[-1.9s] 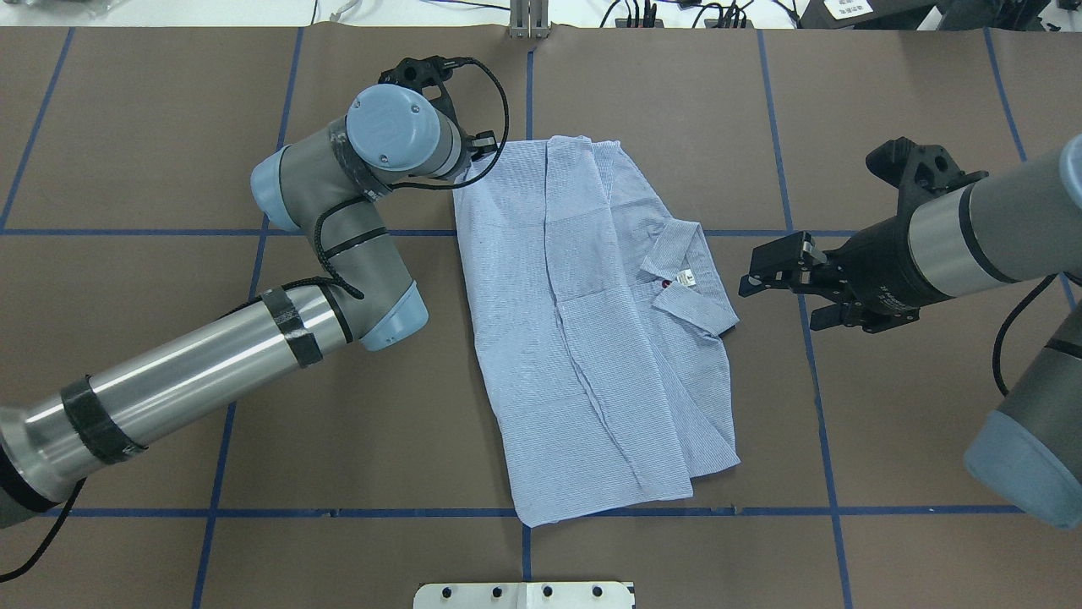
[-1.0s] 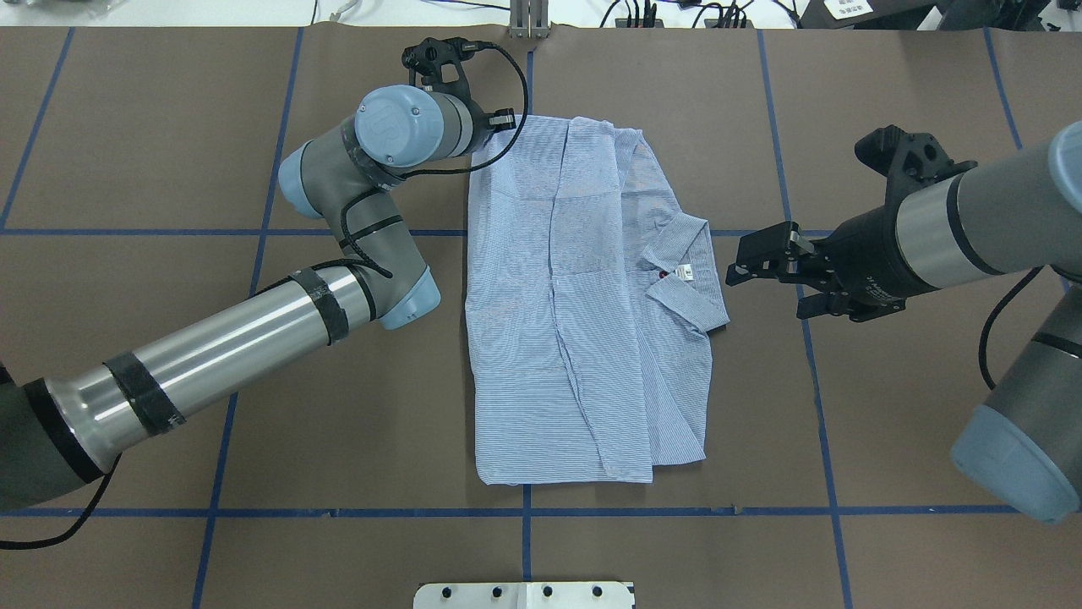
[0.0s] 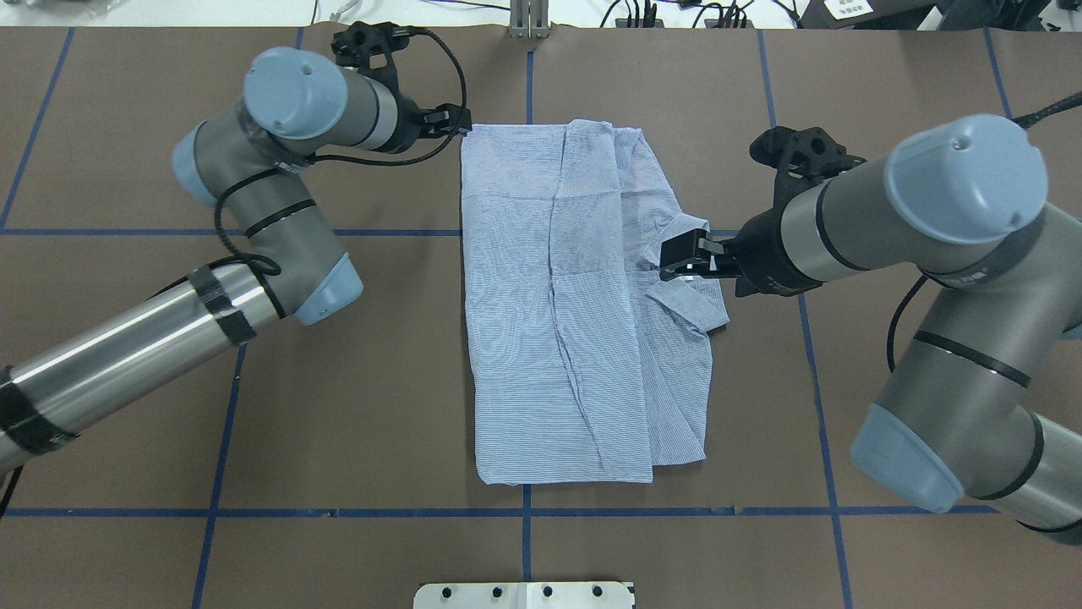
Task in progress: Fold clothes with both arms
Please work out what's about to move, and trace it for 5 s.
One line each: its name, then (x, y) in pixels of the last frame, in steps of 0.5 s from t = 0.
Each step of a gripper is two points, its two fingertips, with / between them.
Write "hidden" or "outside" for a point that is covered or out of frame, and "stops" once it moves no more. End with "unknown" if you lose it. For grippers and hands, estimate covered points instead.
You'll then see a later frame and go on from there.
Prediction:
robot's left gripper: (407, 138)/(462, 130) (326, 168)/(385, 166) (309, 178)/(369, 177) (310, 181)/(370, 181) (312, 183)/(372, 182) (314, 184)/(374, 183) (317, 184)/(377, 183) stops
robot's right gripper: (665, 274)/(733, 289) (613, 283)/(685, 286) (562, 301)/(629, 294) (531, 284)/(593, 269) (520, 276)/(579, 258) (531, 279)/(588, 259) (544, 285)/(599, 265) (548, 288)/(603, 268) (553, 286)/(608, 264) (559, 281)/(614, 258) (579, 270)/(633, 246)

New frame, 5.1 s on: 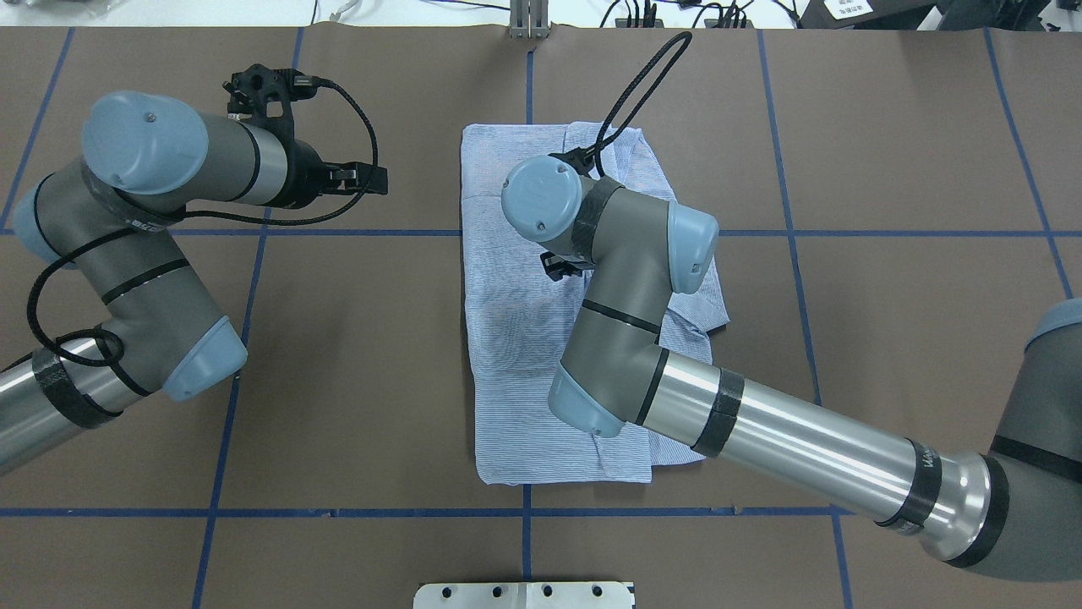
robot's right gripper: (581, 270)/(635, 246) (583, 268)/(638, 243) (570, 266)/(623, 243) (580, 266)/(604, 256) (579, 272)/(598, 264) (577, 278)/(594, 271) (584, 277)/(585, 276) (622, 268)/(624, 267) (656, 250)/(657, 250) (679, 251)/(681, 250) (683, 258)/(700, 253)

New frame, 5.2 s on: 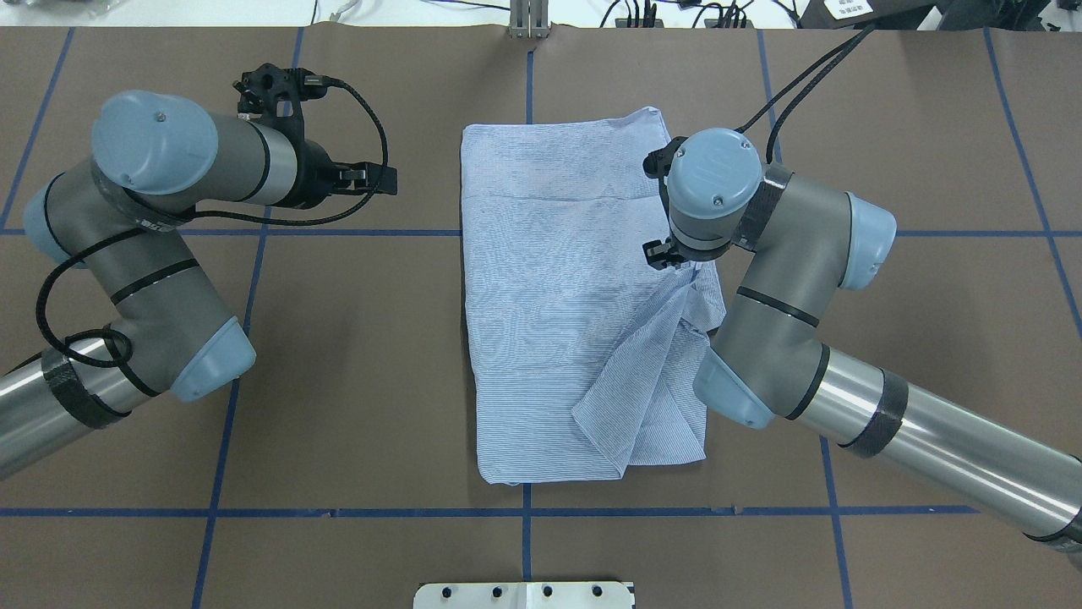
robot's right gripper: (680, 261)/(711, 252) (663, 262)/(724, 244) (633, 289)/(695, 275) (603, 340)/(664, 327) (588, 360)/(649, 346) (587, 366)/(648, 351) (570, 387)/(633, 370) (562, 420)/(624, 400) (573, 421)/(635, 401) (585, 416)/(646, 396) (587, 414)/(649, 394)

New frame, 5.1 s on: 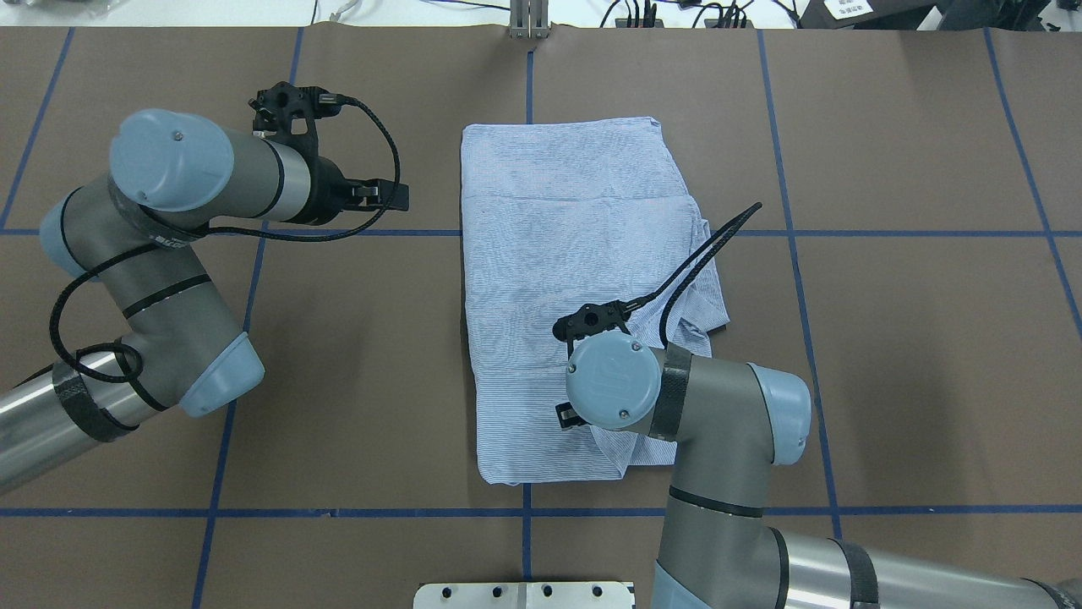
robot's right gripper: (588, 413)/(649, 393) (608, 413)/(670, 394) (602, 422)/(661, 404) (599, 425)/(635, 414) (608, 420)/(608, 420) (613, 415)/(614, 415) (637, 420)/(638, 419) (653, 432)/(654, 432) (674, 440)/(679, 440) (680, 441)/(724, 442) (701, 445)/(770, 448)

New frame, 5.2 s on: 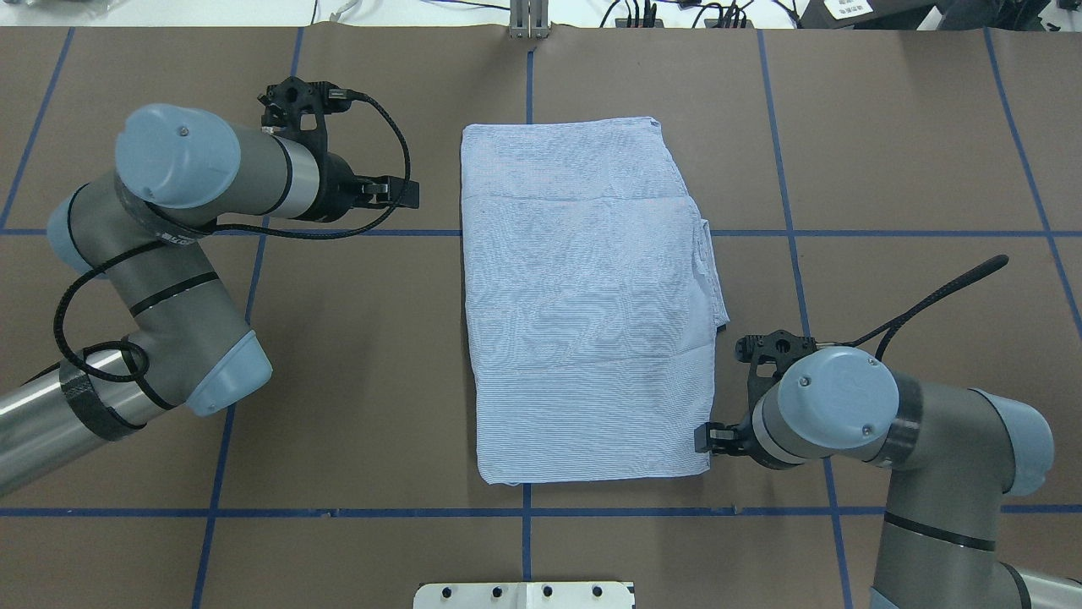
robot's left gripper: (355, 199)/(415, 200) (357, 200)/(417, 200) (373, 231)/(432, 222) (419, 345)/(482, 329) (450, 446)/(510, 429) (461, 460)/(508, 446) (476, 460)/(514, 449) (482, 463)/(511, 454) (492, 467)/(499, 465) (496, 475)/(496, 474) (501, 470)/(502, 470)
robot's right gripper: (713, 448)/(782, 450) (717, 448)/(786, 450) (705, 439)/(776, 443) (697, 425)/(769, 429) (687, 413)/(759, 419) (685, 409)/(757, 416) (688, 403)/(759, 411) (689, 401)/(760, 409) (689, 401)/(760, 409) (689, 402)/(760, 412) (674, 415)/(742, 434)

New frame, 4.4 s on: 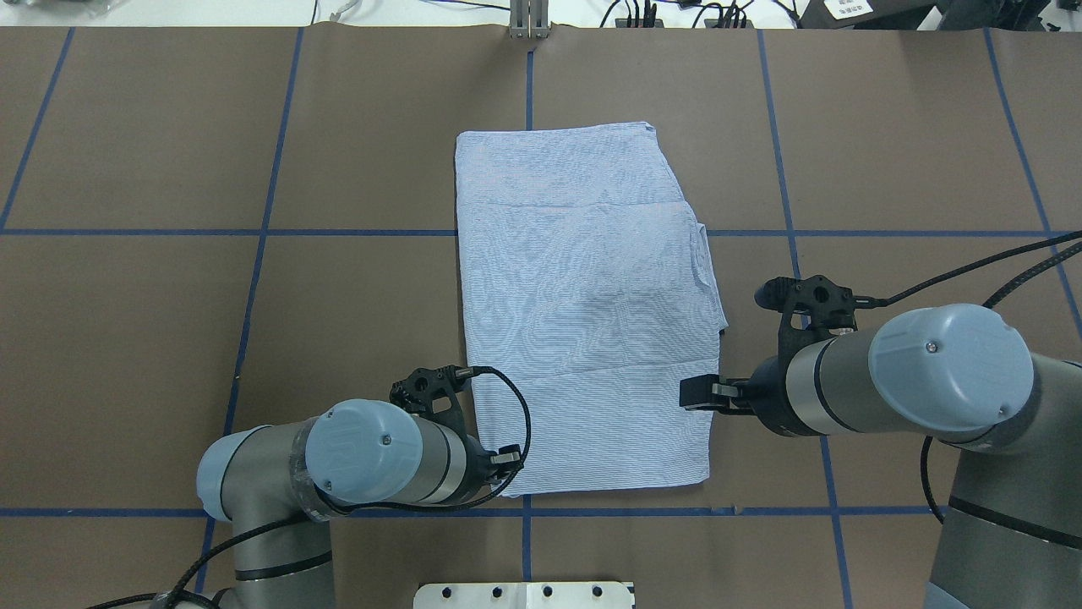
robot's left gripper: (495, 474)/(495, 474) (500, 472)/(501, 472) (501, 466)/(502, 466) (501, 462)/(502, 461) stops
robot's right gripper: (689, 401)/(760, 410) (683, 410)/(752, 426) (654, 439)/(719, 463) (644, 444)/(708, 469) (651, 440)/(714, 465) (652, 435)/(715, 460) (652, 435)/(713, 459) (658, 435)/(709, 456) (664, 438)/(702, 454) (671, 443)/(683, 448) (668, 440)/(670, 440)

